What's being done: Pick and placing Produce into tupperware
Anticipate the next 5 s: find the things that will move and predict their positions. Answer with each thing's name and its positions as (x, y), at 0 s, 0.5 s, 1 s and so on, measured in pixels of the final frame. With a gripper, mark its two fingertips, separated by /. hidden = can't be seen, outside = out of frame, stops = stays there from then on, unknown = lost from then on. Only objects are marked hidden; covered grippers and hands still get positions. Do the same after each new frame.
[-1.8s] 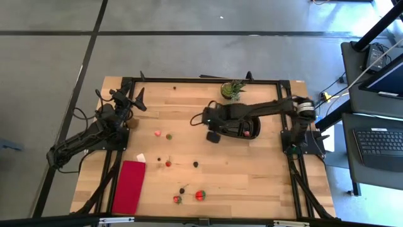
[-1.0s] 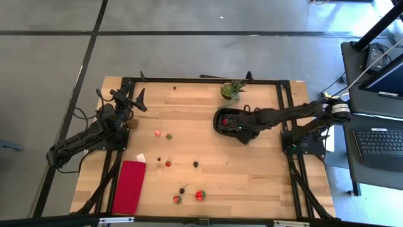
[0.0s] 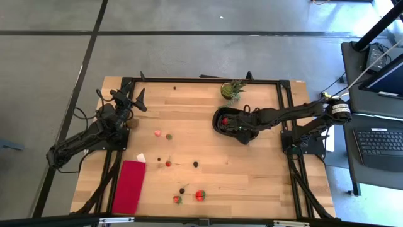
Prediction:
blackberry: (196, 165) (196, 165) (196, 165) (196, 165) (196, 165) (196, 164) (195, 163) (199, 154) hidden hidden hidden
robot's right gripper: (242, 132)/(249, 122) (217, 130)/(222, 118) (197, 147)/(197, 134) (195, 163)/(193, 150) (195, 168)/(193, 156) (193, 170)/(191, 161) (195, 166)/(193, 160) (197, 161)/(196, 156) (211, 136)/(212, 131) (225, 124)/(227, 120) (226, 126)/(228, 120)

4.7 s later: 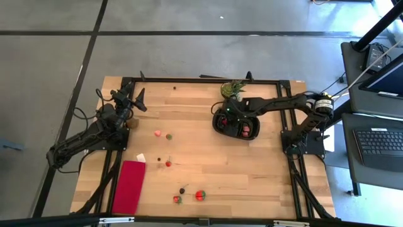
robot's right gripper: (226, 124)/(227, 120) (225, 126)/(228, 118) (213, 130)/(215, 121) (205, 157)/(204, 147) (203, 177)/(201, 162) (199, 196)/(195, 180) (201, 201)/(198, 185) (201, 204)/(199, 188) (201, 203)/(199, 189) (200, 201)/(199, 191) (203, 198)/(201, 190)

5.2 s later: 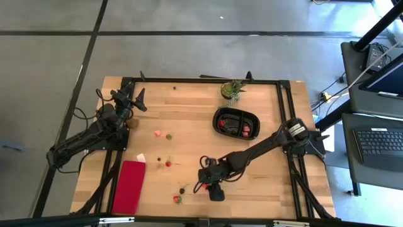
large red strawberry: (206, 185) hidden hidden hidden (236, 121) hidden hidden hidden (236, 121) stops
robot's left gripper: (133, 84)/(144, 88) (133, 84)/(144, 88) (133, 84)/(144, 88) (133, 84)/(144, 88) (133, 84)/(144, 88) (133, 84)/(144, 88) (133, 84)/(144, 88) (133, 84)/(144, 88) (138, 85)/(147, 91) (159, 104)/(163, 115) (171, 119)/(171, 131)
robot's right gripper: (206, 190)/(205, 181) (222, 135)/(224, 127) (231, 119)/(234, 112) (230, 121)/(233, 114) (228, 123)/(231, 114) (217, 110)/(220, 101) (225, 108)/(229, 99) (228, 110)/(232, 101) stops

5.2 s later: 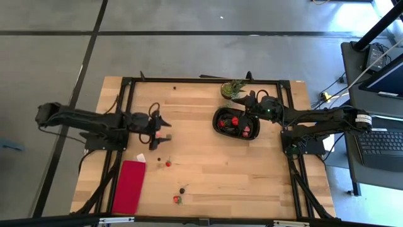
robot's left gripper: (172, 127)/(171, 139) (170, 126)/(172, 139) (170, 128)/(172, 141) (171, 132)/(172, 142) (172, 133)/(173, 143) (172, 134)/(173, 142) (172, 135)/(173, 140) (173, 137)/(173, 137) (188, 121)/(188, 121) (214, 118)/(214, 118) (225, 121)/(225, 121)

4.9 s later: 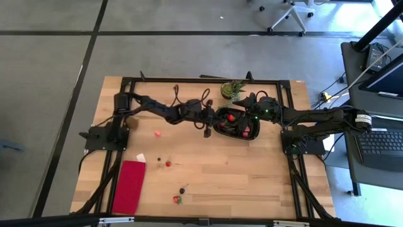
robot's left gripper: (225, 121)/(225, 121) (224, 118)/(224, 119) (223, 114)/(223, 123) (187, 109)/(188, 119) (166, 119)/(171, 127) (158, 125)/(165, 131) (155, 129)/(162, 136) (155, 132)/(161, 139) (155, 132)/(161, 138) (157, 133)/(161, 137) (184, 124)/(185, 127)
robot's right gripper: (228, 112)/(232, 103) (229, 112)/(232, 103) (229, 112)/(233, 104) (229, 113)/(233, 105) (229, 113)/(233, 105) (229, 113)/(233, 105) (229, 113)/(233, 105) (229, 113)/(233, 105) (229, 113)/(233, 105) (229, 113)/(233, 104) (241, 97)/(247, 89)

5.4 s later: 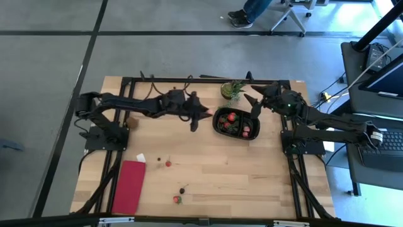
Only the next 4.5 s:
pale pink berry: (209, 112) (236, 122) (245, 130) stops
robot's left gripper: (212, 112)/(212, 114) (240, 123)/(240, 126) (248, 131)/(248, 134) (247, 124)/(248, 130) (232, 113)/(233, 118) (198, 89)/(201, 95) (188, 81)/(192, 86) (185, 94)/(189, 104) (178, 130)/(179, 141) (172, 147)/(179, 155)

